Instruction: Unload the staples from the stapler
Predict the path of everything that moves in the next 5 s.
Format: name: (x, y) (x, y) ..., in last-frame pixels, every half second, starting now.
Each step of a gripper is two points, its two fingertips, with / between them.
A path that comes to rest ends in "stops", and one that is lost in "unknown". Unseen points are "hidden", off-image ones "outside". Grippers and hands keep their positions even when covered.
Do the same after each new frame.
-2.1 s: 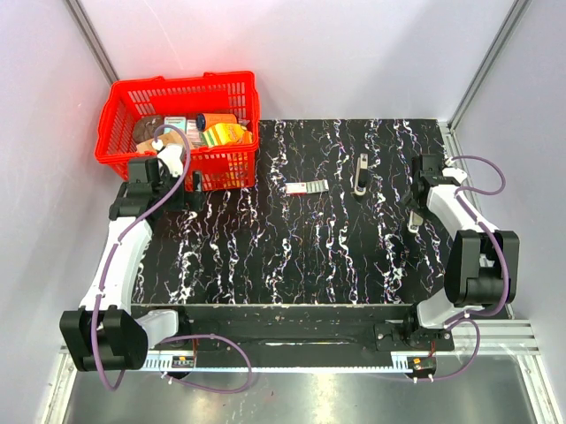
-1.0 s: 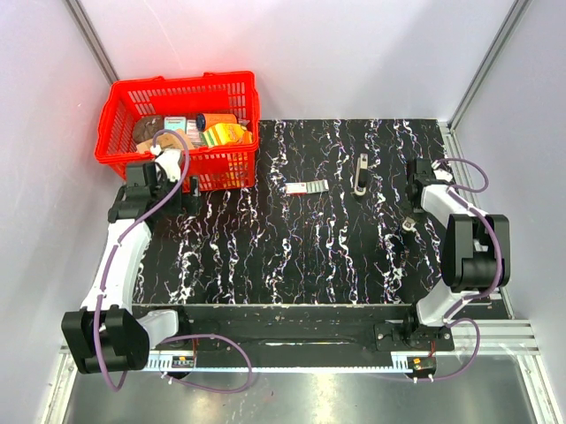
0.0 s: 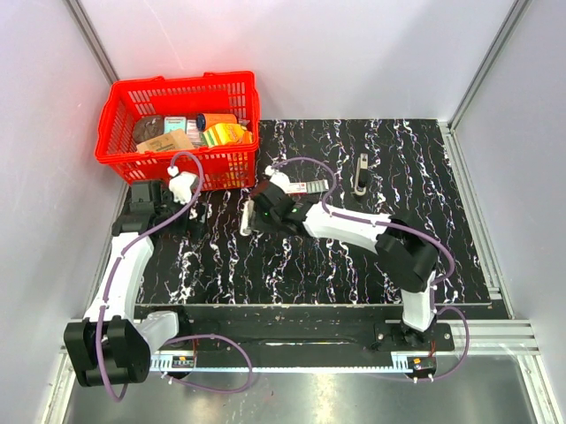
small beige stapler: (247, 218) (229, 219) (225, 220) (221, 219) (220, 219) (225, 222) (232, 227) (239, 237) (237, 221) (240, 229) (236, 235)
left gripper: (203, 207)/(196, 238) (208, 220)/(196, 247) (211, 223)/(198, 247) (213, 224)/(199, 245) (214, 223)/(205, 235) (220, 223)/(213, 232) (227, 225)/(222, 233) (234, 230)/(231, 239) (231, 221)/(227, 231) (201, 202)/(195, 223) (202, 191)/(196, 220)
right gripper: (249, 215)/(252, 227) (235, 216)/(236, 229) (231, 221)/(233, 232) (227, 224)/(228, 233) (226, 229)/(226, 237) (232, 232)/(233, 240) (242, 235)/(244, 244) (244, 240)/(247, 248) (243, 220)/(246, 231) (241, 229)/(248, 239) (229, 239)/(247, 240)

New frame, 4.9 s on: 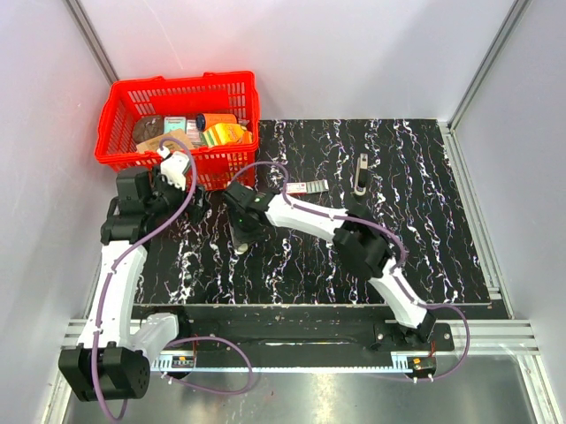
black and beige stapler: (361, 174) (361, 174) hidden (361, 174) (361, 174) (354, 184) (339, 212) (319, 223) (297, 219) (290, 211) (291, 212)
left gripper: (203, 192)/(196, 220) (202, 190)/(196, 221) (203, 190)/(197, 221) (216, 206)/(208, 232) (223, 210)/(213, 237) (228, 205)/(219, 234) (237, 193)/(226, 224) (246, 188)/(240, 219) (263, 205)/(257, 233) (279, 216)/(270, 243) (279, 217)/(269, 242)
right gripper: (232, 238)/(247, 241) (220, 245)/(247, 238) (299, 187)/(319, 190) (340, 174)/(364, 178) (350, 173)/(369, 177) (350, 187)/(360, 190) (338, 217)/(346, 223) (318, 230)/(325, 238) (296, 228)/(303, 238) (287, 223)/(294, 233) (286, 228)/(293, 238)

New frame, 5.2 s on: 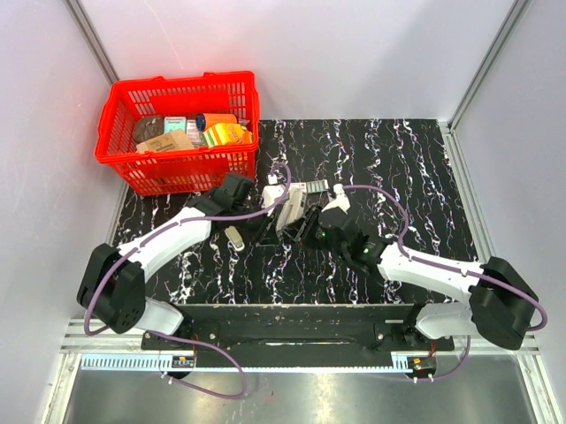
black and beige stapler: (291, 212) (296, 213) (301, 217) (306, 225) (311, 227) (329, 217) (362, 201) (380, 194) (377, 201) (377, 207) (377, 207)
left gripper: (279, 217)/(269, 242) (282, 213)/(274, 230) (288, 212)/(282, 221) (292, 216)/(289, 225) (296, 220)/(293, 231) (292, 219)/(285, 235) (254, 206)/(244, 229) (241, 211)/(228, 235) (238, 211)/(225, 235) (234, 210)/(221, 234) (228, 208)/(216, 233)
right gripper: (285, 230)/(293, 239) (291, 237)/(299, 246) (303, 244)/(310, 252) (316, 250)/(322, 258) (321, 241)/(327, 250) (331, 214)/(337, 222) (359, 202)/(368, 207) (375, 197)/(386, 199) (365, 194)/(381, 201) (345, 185)/(367, 194) (307, 168)/(330, 173)

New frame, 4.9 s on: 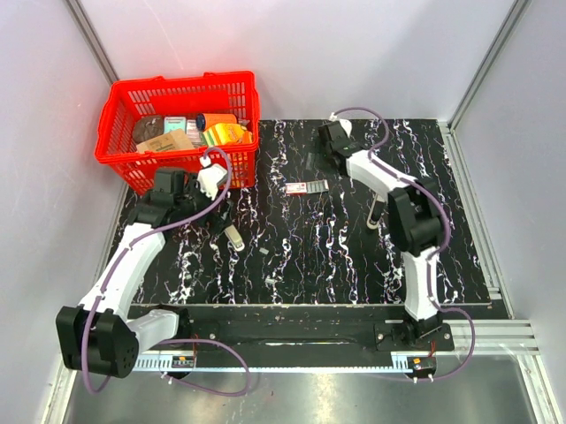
red and white staple box: (307, 187) (307, 187) (307, 189) (307, 195) (307, 212) (310, 237) (310, 245) (310, 245) (310, 245) hidden hidden
left gripper: (229, 208)/(217, 232) (225, 208)/(212, 233) (224, 208)/(212, 233) (223, 209)/(212, 234) (223, 211)/(211, 236) (222, 213)/(210, 238) (223, 216)/(210, 241) (223, 216)/(210, 242) (222, 216)/(209, 242) (218, 215)/(207, 240) (216, 215)/(205, 240)
right gripper: (309, 168)/(332, 172) (301, 170)/(325, 175) (302, 177)/(324, 181) (302, 188)/(322, 190) (304, 205)/(323, 206) (309, 227)/(328, 229) (303, 234)/(321, 235) (276, 249)/(291, 246) (263, 260)/(274, 253) (260, 260)/(270, 252) (263, 254)/(268, 251)

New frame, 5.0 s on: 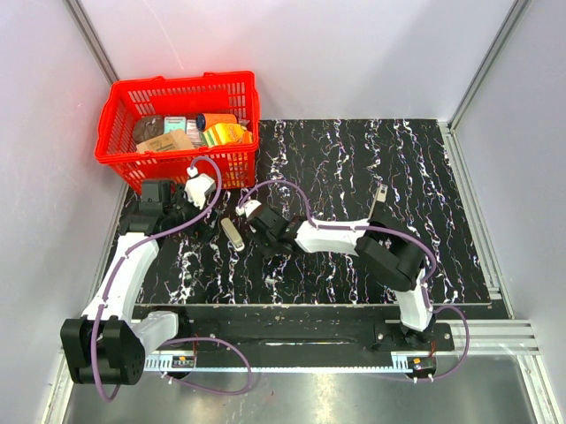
left gripper: (216, 215)/(205, 240) (216, 215)/(205, 240) (216, 215)/(205, 240) (216, 215)/(205, 240) (216, 215)/(205, 240) (216, 215)/(205, 241) (217, 217)/(207, 243) (240, 237)/(228, 258) (268, 265)/(260, 280) (277, 275)/(273, 283) (283, 272)/(279, 279)
right gripper: (264, 254)/(268, 251) (275, 245)/(279, 243) (296, 244)/(301, 242) (311, 248)/(316, 246) (312, 248)/(317, 246) (311, 248)/(318, 246) (312, 247)/(320, 245) (325, 235)/(334, 236) (343, 231)/(352, 233) (348, 230)/(356, 233) (348, 232)/(356, 235)

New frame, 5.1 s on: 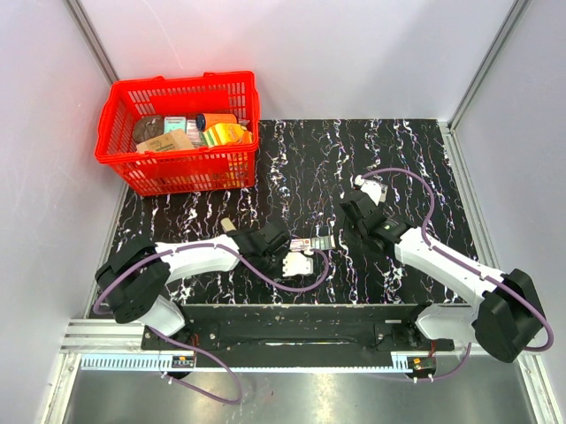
left gripper: (285, 271)/(281, 277) (275, 244)/(272, 250) (269, 186)/(268, 190) (279, 161)/(278, 164) (279, 163)/(278, 166) (281, 166)/(280, 169) (281, 167)/(280, 170) (281, 167)/(280, 171) (276, 169)/(274, 174) (257, 178)/(253, 188) (250, 205)/(244, 223)
right gripper: (348, 232)/(356, 235) (347, 230)/(354, 234) (325, 206)/(329, 212) (296, 183)/(299, 188) (286, 174)/(288, 179) (282, 171)/(283, 177) (279, 172)/(280, 176) (280, 173)/(281, 177) (289, 184)/(290, 187) (313, 214)/(315, 217) (324, 234)/(327, 236)

